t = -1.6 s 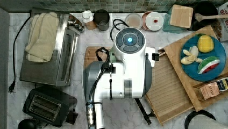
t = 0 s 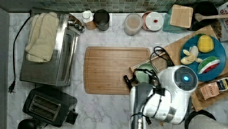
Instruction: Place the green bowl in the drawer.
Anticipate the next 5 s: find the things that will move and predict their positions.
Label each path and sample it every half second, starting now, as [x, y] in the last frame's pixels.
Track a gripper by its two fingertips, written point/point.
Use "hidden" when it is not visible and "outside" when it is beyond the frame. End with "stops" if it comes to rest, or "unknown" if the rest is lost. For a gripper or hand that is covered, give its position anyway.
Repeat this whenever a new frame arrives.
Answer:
green bowl: [146, 74] [157, 74] [165, 75] [165, 80] [166, 84] [165, 86] [162, 87] stops
gripper: [154, 85]/[152, 82] [167, 88]/[166, 85] [172, 84]/[170, 81] [167, 92]/[165, 90] [172, 94]/[170, 92] [171, 97]/[169, 95] [168, 96]/[167, 94] [172, 100]/[167, 91] [174, 102]/[167, 88] [173, 102]/[166, 89] [171, 104]/[164, 91]

